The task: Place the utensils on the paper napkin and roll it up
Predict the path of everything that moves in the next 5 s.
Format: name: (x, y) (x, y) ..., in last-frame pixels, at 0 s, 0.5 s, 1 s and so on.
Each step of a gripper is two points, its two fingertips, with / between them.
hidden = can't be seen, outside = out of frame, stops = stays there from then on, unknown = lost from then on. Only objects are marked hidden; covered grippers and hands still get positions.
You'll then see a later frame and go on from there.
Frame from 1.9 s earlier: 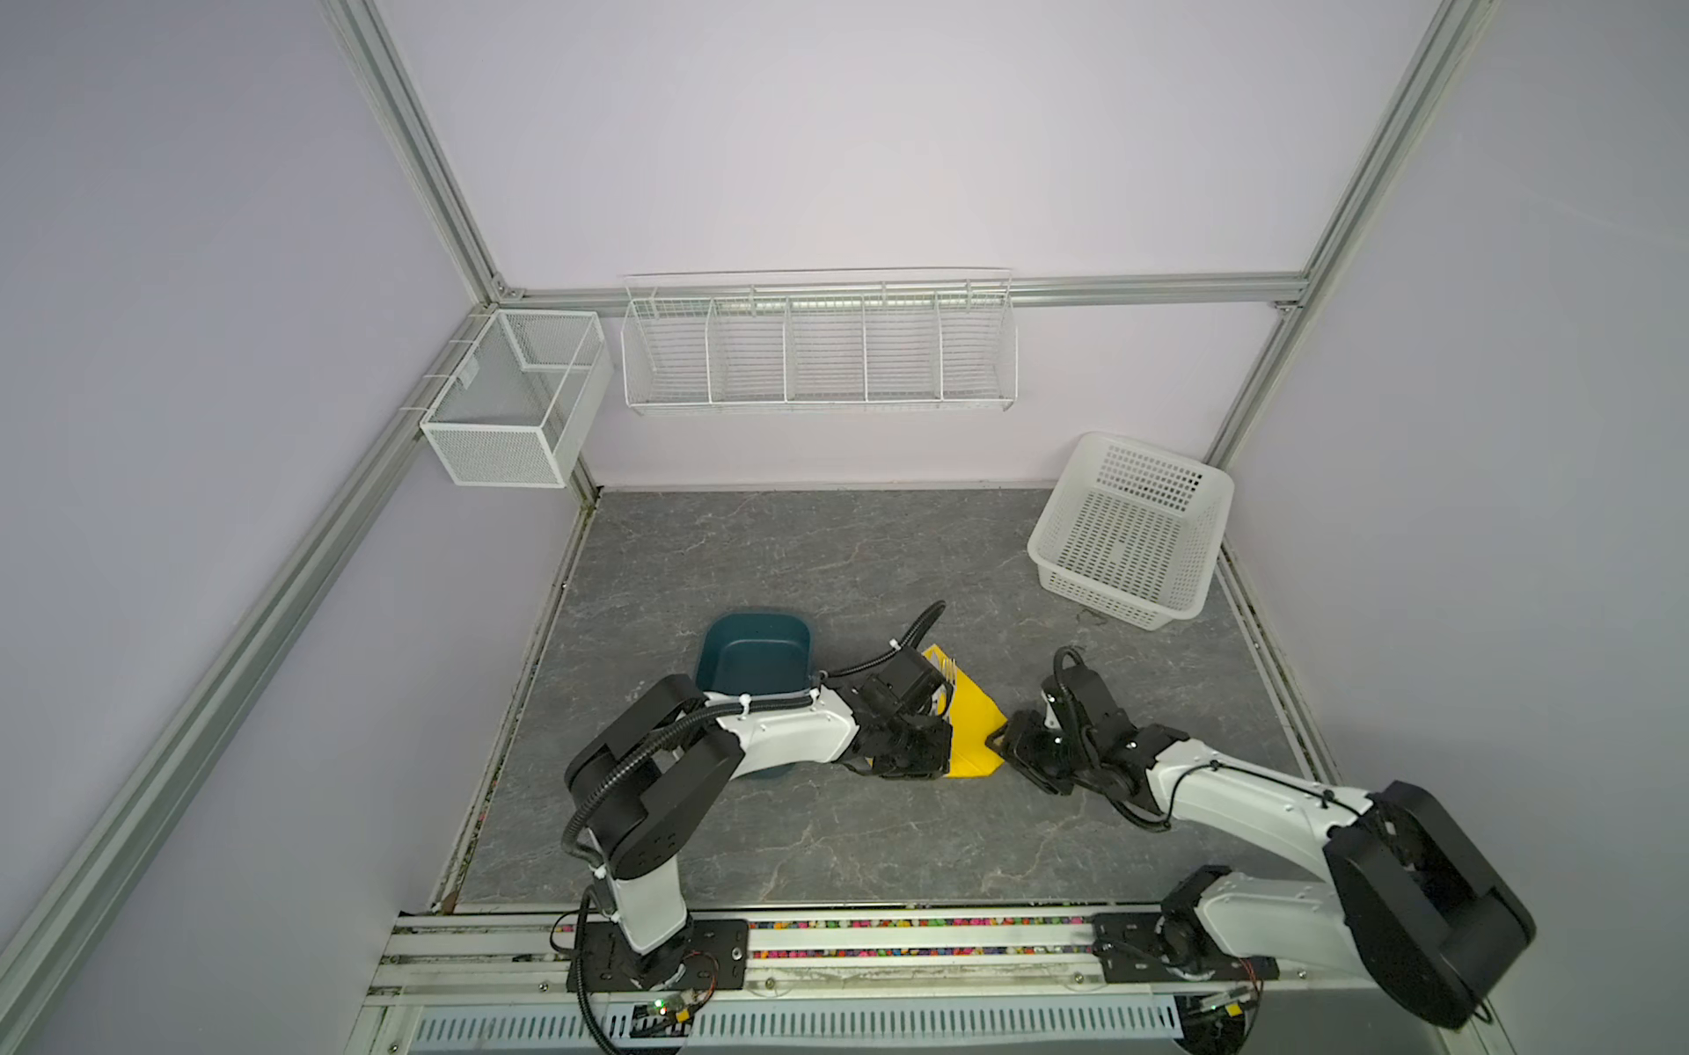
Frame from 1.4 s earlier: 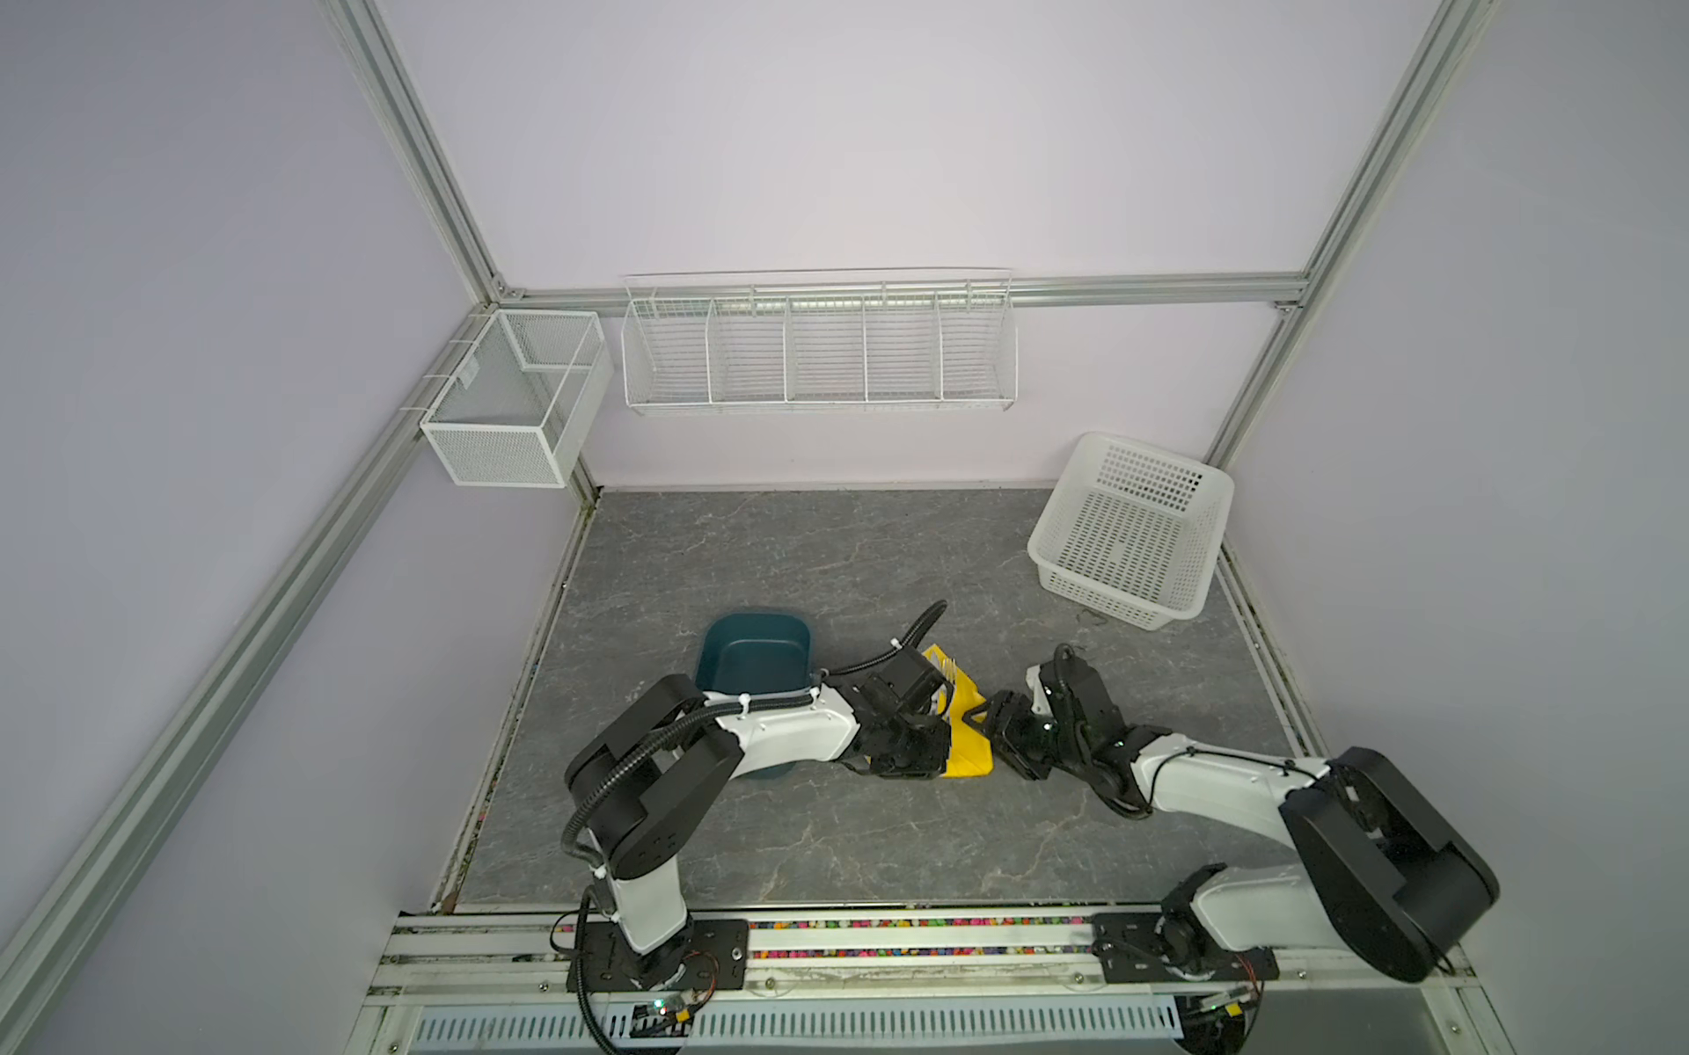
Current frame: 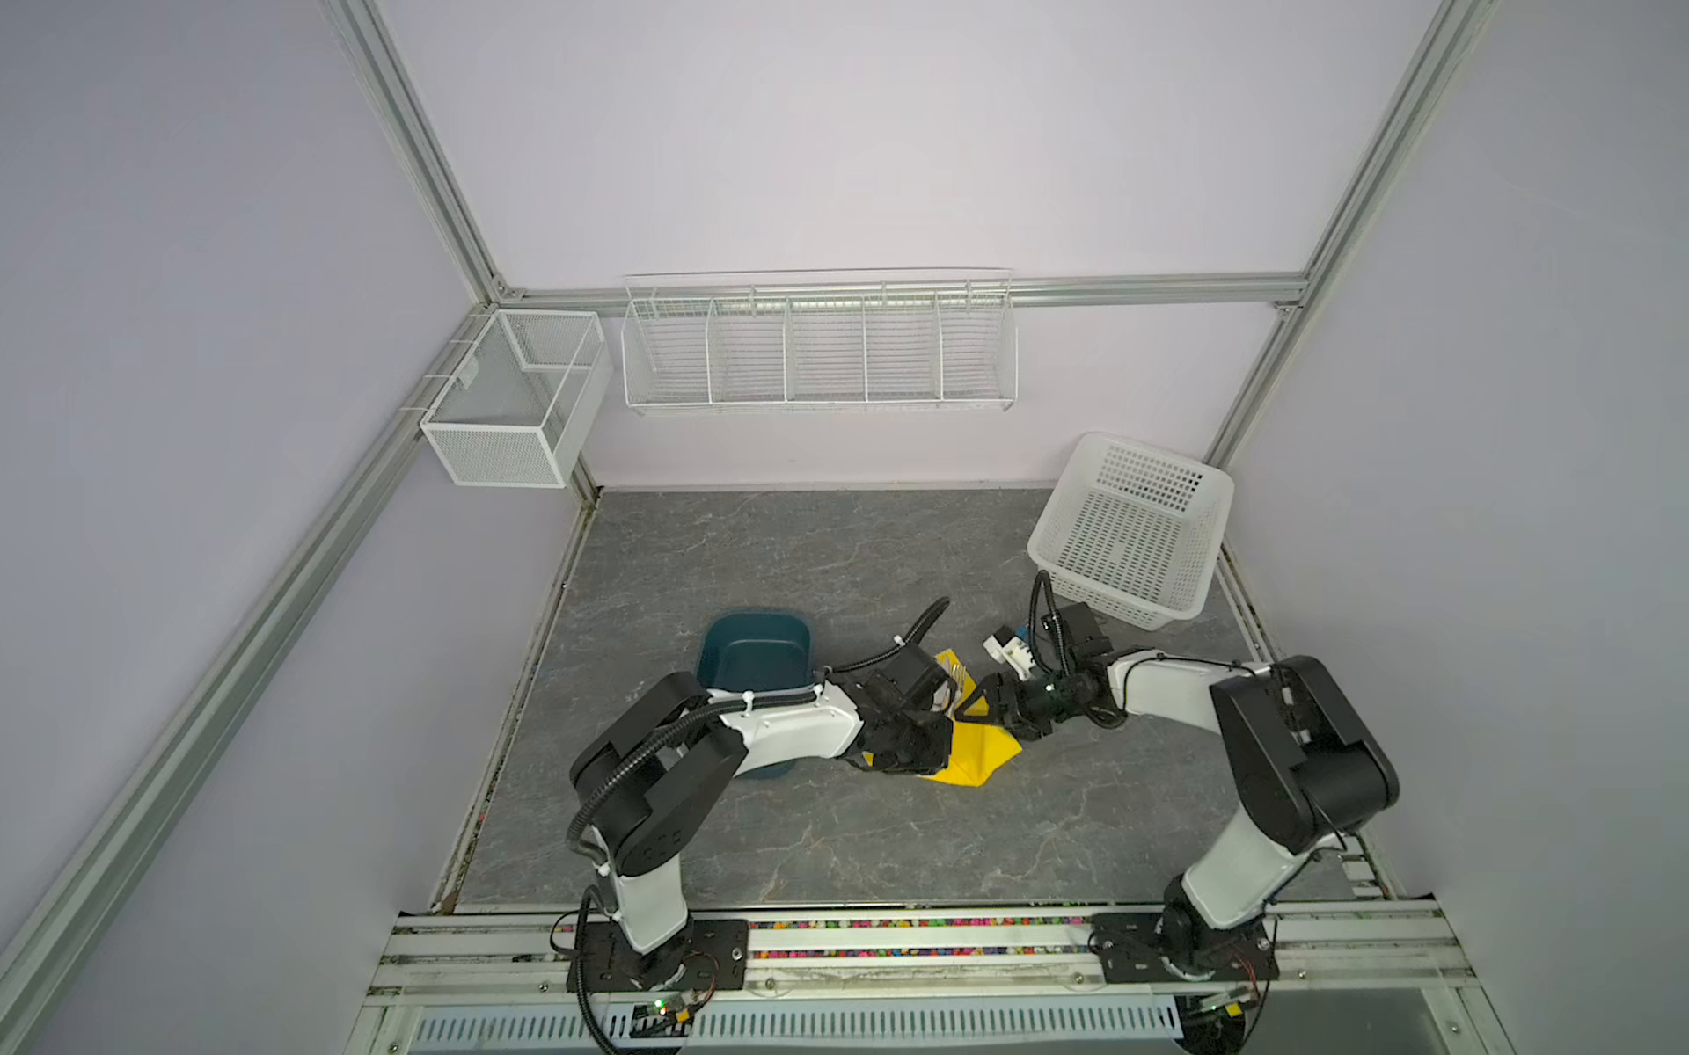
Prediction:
left gripper: (945, 760)/(945, 746) (945, 760)/(945, 746) (945, 760)/(945, 746) (944, 760)/(944, 746) (941, 759)/(941, 746) (932, 753)/(932, 738) (918, 749)/(918, 733) (911, 753)/(911, 738) (905, 748)/(905, 731) (900, 741)/(900, 722) (894, 726)/(896, 709)
right gripper: (958, 717)/(963, 707) (966, 734)/(969, 726) (970, 747)/(973, 740) (966, 743)/(969, 735) (959, 727)/(961, 719) (952, 715)/(954, 707) (944, 713)/(946, 705) (929, 718)/(932, 710) (916, 725)/(919, 717) (905, 730)/(907, 722) (901, 727)/(903, 719)

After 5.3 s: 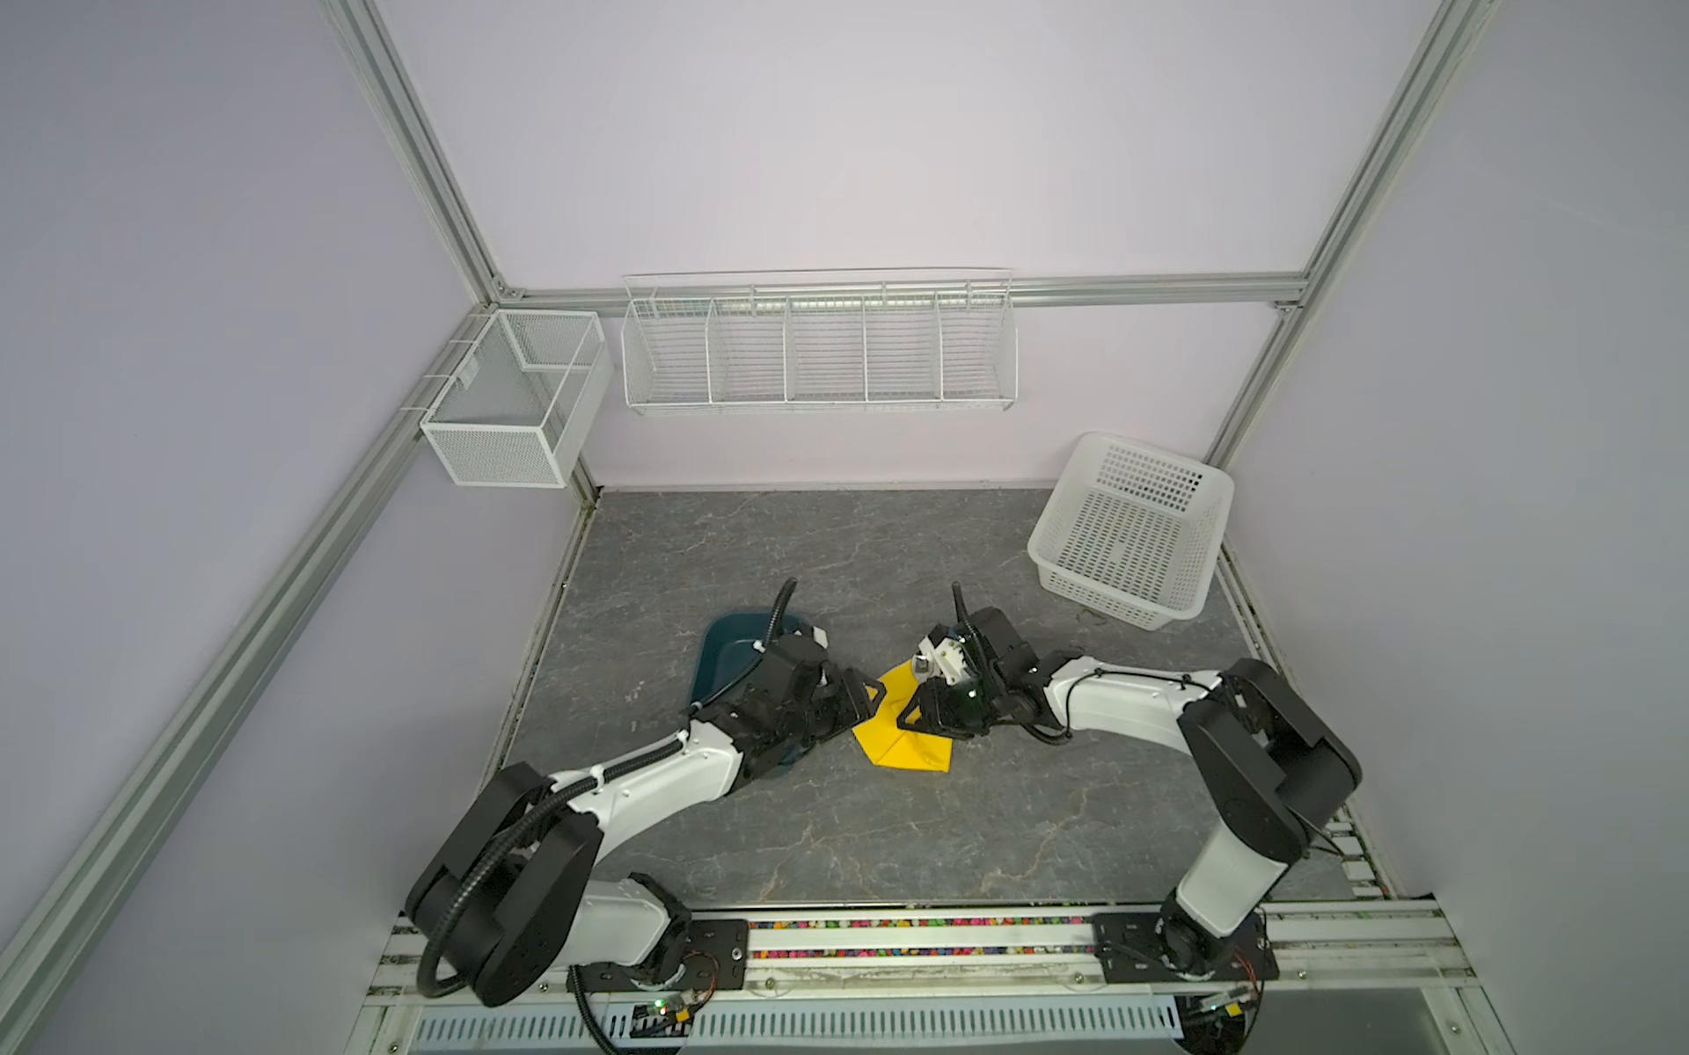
left gripper: (879, 704)/(884, 688) (894, 707)/(901, 693) (895, 716)/(903, 705) (895, 717)/(903, 707) (895, 722)/(900, 712) (893, 724)/(898, 714) (892, 725)/(897, 715) (892, 723)/(898, 712) (892, 720)/(900, 709) (892, 727)/(899, 716) (892, 734)/(898, 723)
right gripper: (897, 725)/(900, 717) (900, 730)/(902, 722) (900, 731)/(903, 723) (917, 728)/(922, 718) (931, 755)/(934, 747) stops

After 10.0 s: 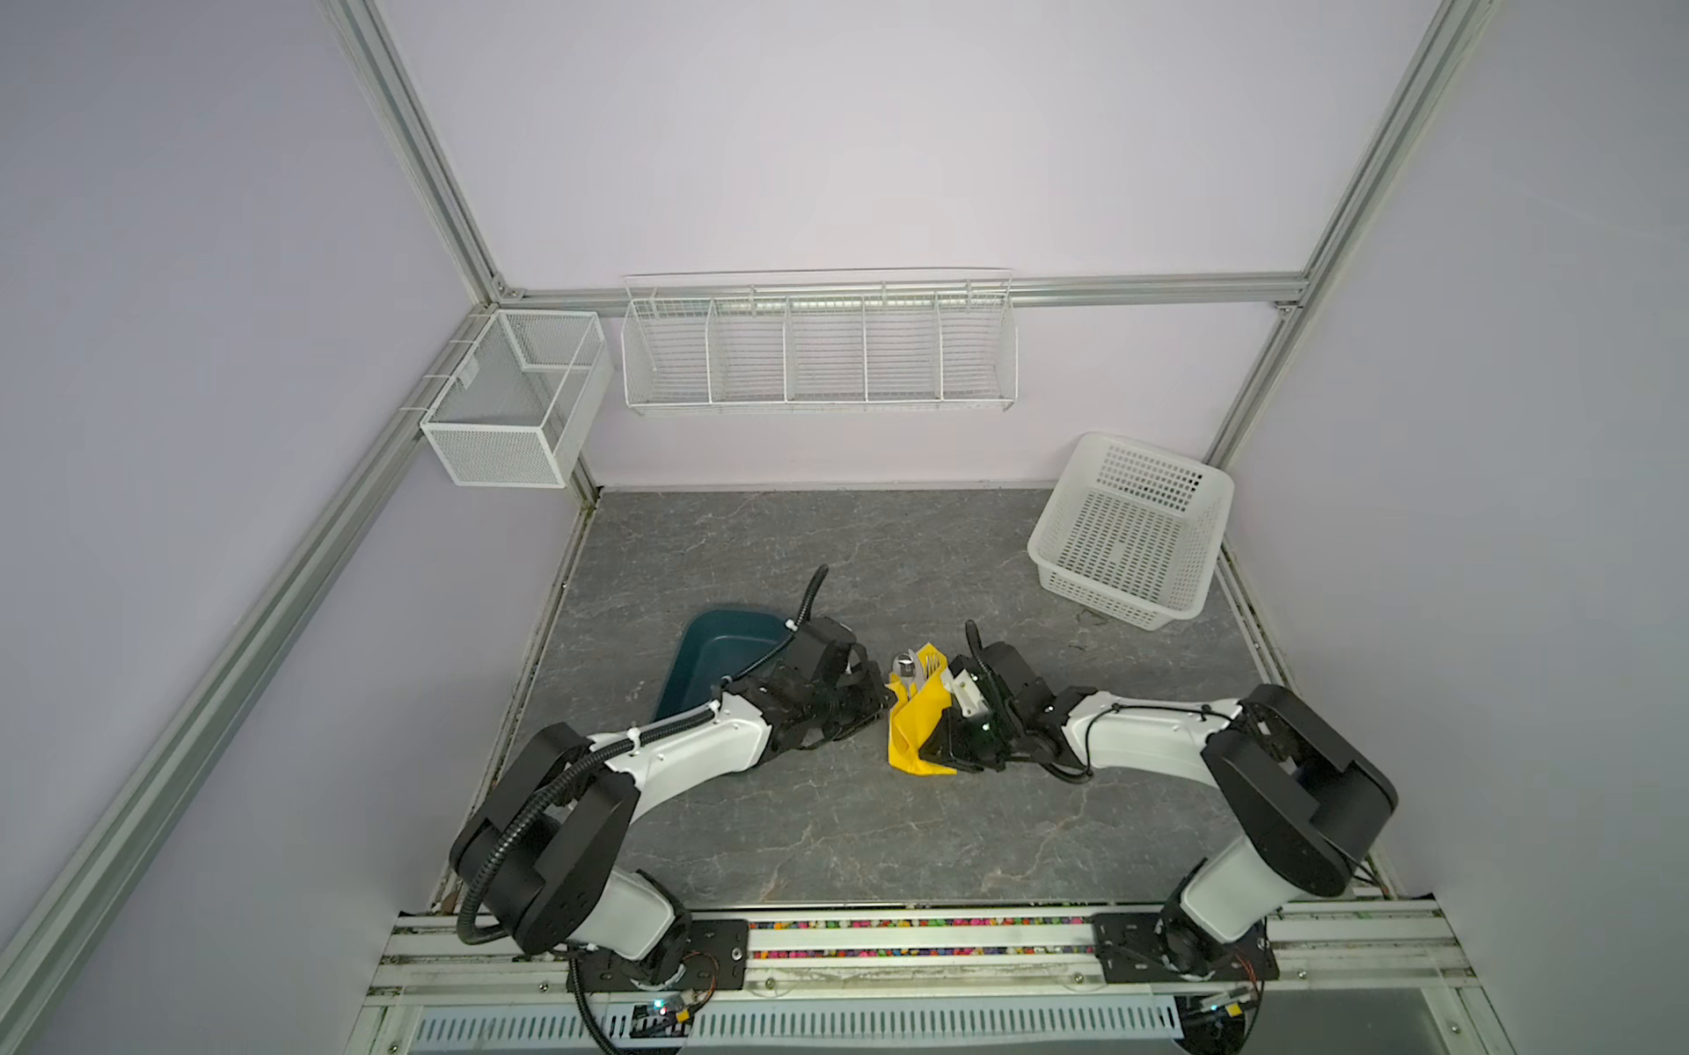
left gripper: (889, 707)/(895, 696) (912, 704)/(918, 695) (929, 702)/(934, 694) (937, 702)/(942, 694) (954, 703)/(956, 695) (961, 709)/(963, 701) (961, 708)/(963, 700) (961, 707)/(963, 699) (960, 705)/(963, 695) (944, 722)/(945, 706) (927, 753)/(923, 736)
right gripper: (918, 757)/(921, 749) (920, 757)/(923, 749) (928, 755)/(930, 747) (942, 753)/(945, 745) (945, 762)/(947, 752) (945, 761)/(947, 751) (942, 754)/(946, 743) stops

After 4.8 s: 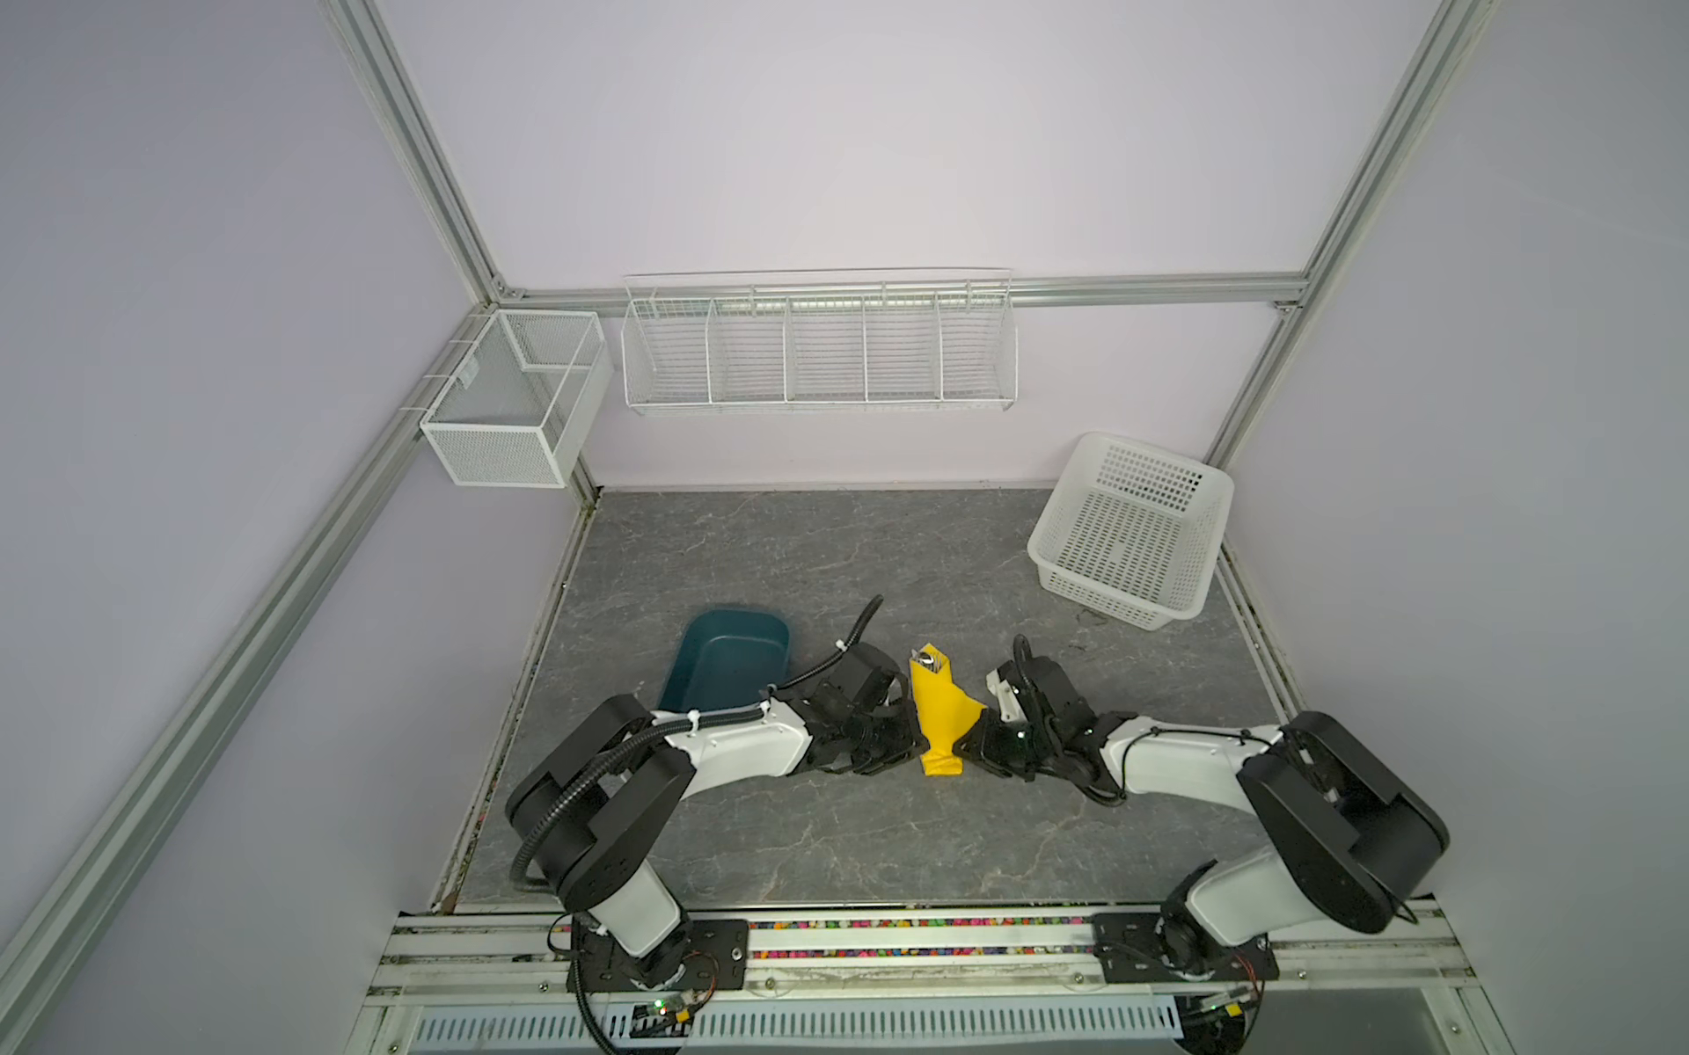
left gripper: (924, 752)/(918, 733) (932, 756)/(929, 740) (941, 760)/(939, 747) (950, 765)/(950, 754) (943, 755)/(943, 744) (935, 744)/(935, 734) (930, 736)/(930, 726) (935, 738)/(935, 728) (936, 738)/(936, 727) (927, 731)/(929, 718) (899, 715)/(907, 696)
right gripper: (953, 752)/(958, 738) (950, 743)/(955, 731) (947, 734)/(953, 723) (945, 725)/(950, 715) (949, 728)/(954, 718) (952, 731)/(958, 720) (953, 732)/(958, 721) (943, 723)/(948, 713) stops

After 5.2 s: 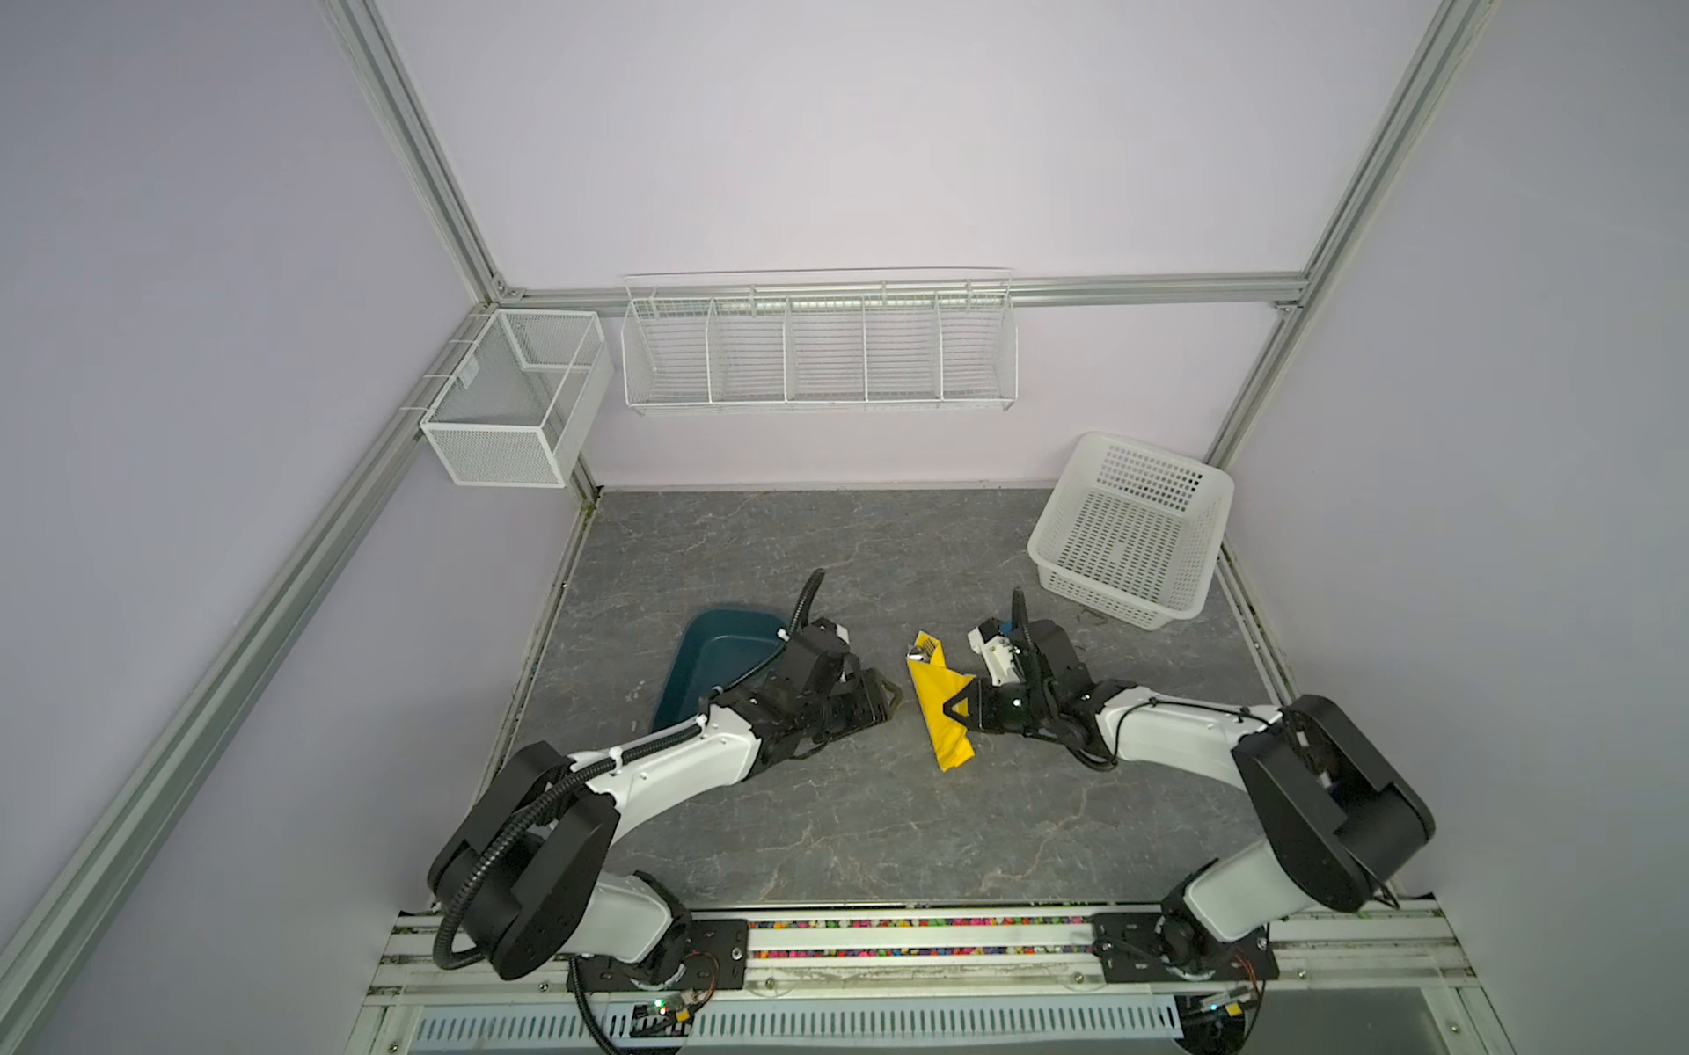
yellow paper napkin: (942, 699) (934, 673) (926, 640) (920, 614) (918, 599) (911, 602) (908, 599) (908, 589) stops
metal fork: (937, 694) (929, 667) (919, 633) (912, 606) (911, 591) (903, 593) (900, 591) (900, 578) stops
metal spoon: (934, 696) (926, 670) (916, 635) (910, 609) (908, 593) (900, 595) (897, 594) (897, 581) (892, 580) stops
left gripper: (889, 712)/(900, 691) (884, 696)/(900, 673) (882, 660)/(898, 633) (888, 629)/(903, 603) (905, 607)/(918, 588) (909, 592)/(918, 577) (915, 583)/(921, 572) (913, 580)/(916, 570) stops
right gripper: (942, 709)/(945, 702) (937, 686)/(940, 678) (929, 653)/(931, 647) (924, 628)/(926, 622) (924, 615)/(926, 609) (918, 618)/(921, 613) (913, 615)/(916, 610) stops

